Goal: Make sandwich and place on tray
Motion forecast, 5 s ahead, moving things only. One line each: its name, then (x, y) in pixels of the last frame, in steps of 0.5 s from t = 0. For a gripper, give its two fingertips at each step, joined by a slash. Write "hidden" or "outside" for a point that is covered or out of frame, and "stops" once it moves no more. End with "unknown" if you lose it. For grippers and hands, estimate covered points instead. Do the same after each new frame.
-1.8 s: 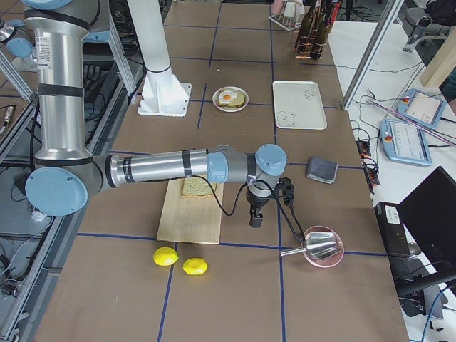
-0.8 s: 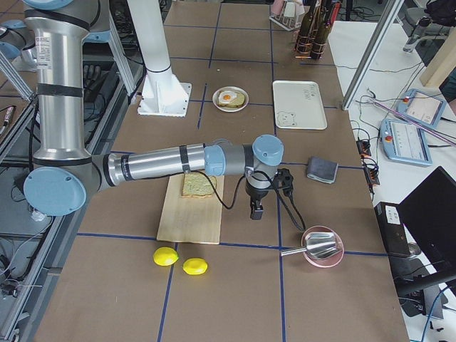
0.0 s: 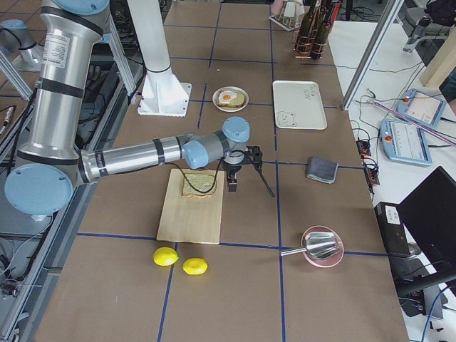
loose bread slice: (198, 186) (198, 186) (198, 186) (198, 185) (198, 184) (199, 183) (199, 182) hidden hidden hidden (232, 95)
robot's right gripper: (226, 170)/(228, 190) (212, 172)/(212, 192) (205, 178)/(205, 197) (202, 185)/(201, 197) (200, 189)/(199, 200) (199, 190)/(199, 193) (199, 181)/(198, 183) (199, 163)/(199, 164) (221, 127)/(221, 129) (235, 101)/(235, 102) (234, 98)/(234, 99)

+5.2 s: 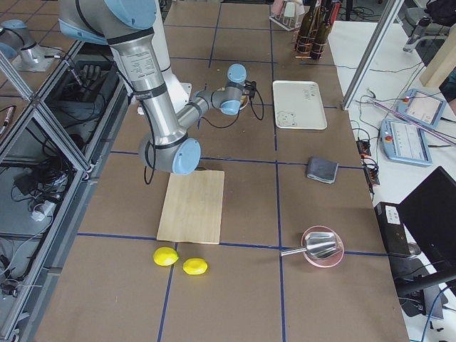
robot's left gripper: outside outside outside outside/(262, 1) (259, 24)/(257, 26) (243, 55)/(243, 56) (228, 76)/(228, 79) (228, 83)/(229, 85) (228, 86)/(229, 88) (229, 89)/(229, 90) (229, 90)/(229, 90)
robot's right gripper: (232, 98)/(232, 99) (231, 98)/(231, 99) (230, 98)/(230, 101) (232, 93)/(230, 105) (239, 86)/(237, 102) (246, 93)/(243, 109) (247, 96)/(243, 113) stops

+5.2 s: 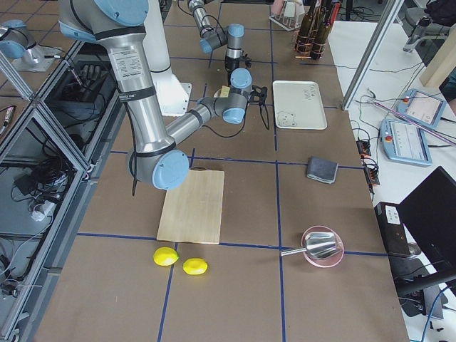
loose bread slice: (232, 93) (262, 90) (292, 88) (297, 94) (300, 99) stops
white plate with bread and fried egg: (231, 99) (261, 96) (289, 94) (294, 100) (297, 104) stops
robot's left gripper: (229, 90)/(229, 90) (246, 82)/(247, 82) (276, 86)/(277, 86) (284, 92)/(285, 92) (282, 94)/(284, 94) (279, 89)/(282, 89) (264, 64)/(265, 65) (262, 21)/(261, 22) outside outside outside
robot's right gripper: (247, 97)/(244, 113) (254, 103)/(249, 120) (258, 108)/(254, 126) (258, 110)/(254, 128) (259, 110)/(255, 128) (261, 112)/(256, 130) (273, 135)/(271, 154) (274, 170)/(280, 191) (270, 170)/(276, 191) (267, 165)/(271, 185) (261, 176)/(266, 200)

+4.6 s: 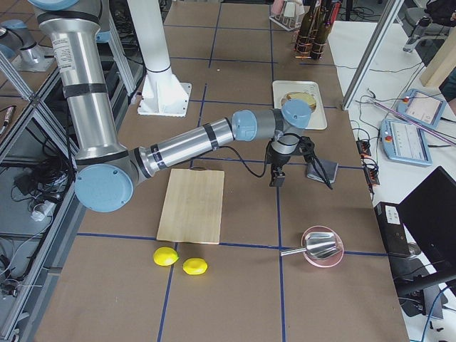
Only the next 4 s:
robot's right gripper: (266, 167)/(271, 188) (261, 178)/(265, 201) (260, 179)/(264, 203) (258, 183)/(261, 206) (255, 192)/(259, 215) (251, 196)/(254, 219) stops

